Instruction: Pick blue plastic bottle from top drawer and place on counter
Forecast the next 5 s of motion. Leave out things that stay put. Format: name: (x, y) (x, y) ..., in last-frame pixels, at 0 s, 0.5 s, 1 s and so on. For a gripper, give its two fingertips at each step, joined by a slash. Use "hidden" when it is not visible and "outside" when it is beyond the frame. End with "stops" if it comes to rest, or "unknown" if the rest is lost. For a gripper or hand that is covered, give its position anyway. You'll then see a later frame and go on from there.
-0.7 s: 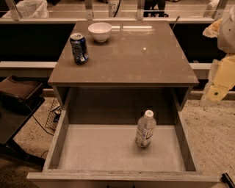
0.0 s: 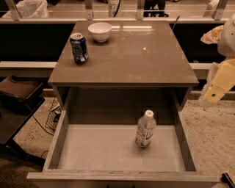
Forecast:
robot gripper: (201, 39)/(203, 103) (195, 55)/(194, 115) (190, 70)/(185, 126) (185, 81)/(178, 134) (183, 81)/(176, 134) (168, 92)/(162, 139) (157, 99)/(152, 143) (148, 105)/(145, 147) (143, 111)/(140, 140) (140, 116)/(137, 133) (139, 116)/(137, 132)

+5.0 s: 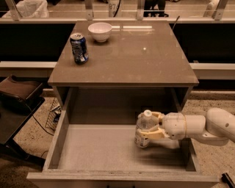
clear plastic bottle: (144, 130) (150, 108) (154, 70) (156, 38) (156, 34) (167, 30) (174, 26) (177, 23) (175, 21) (171, 21) (166, 24)
robot gripper: (139, 116)/(137, 132) (144, 95)/(142, 110) (149, 56)/(146, 70) (151, 24)/(149, 36) (151, 21)/(148, 31) (161, 19)/(159, 25) (168, 16)/(165, 21) (171, 15)/(169, 18) (170, 13)/(167, 16) (166, 13)/(163, 16) (162, 15)/(159, 19)

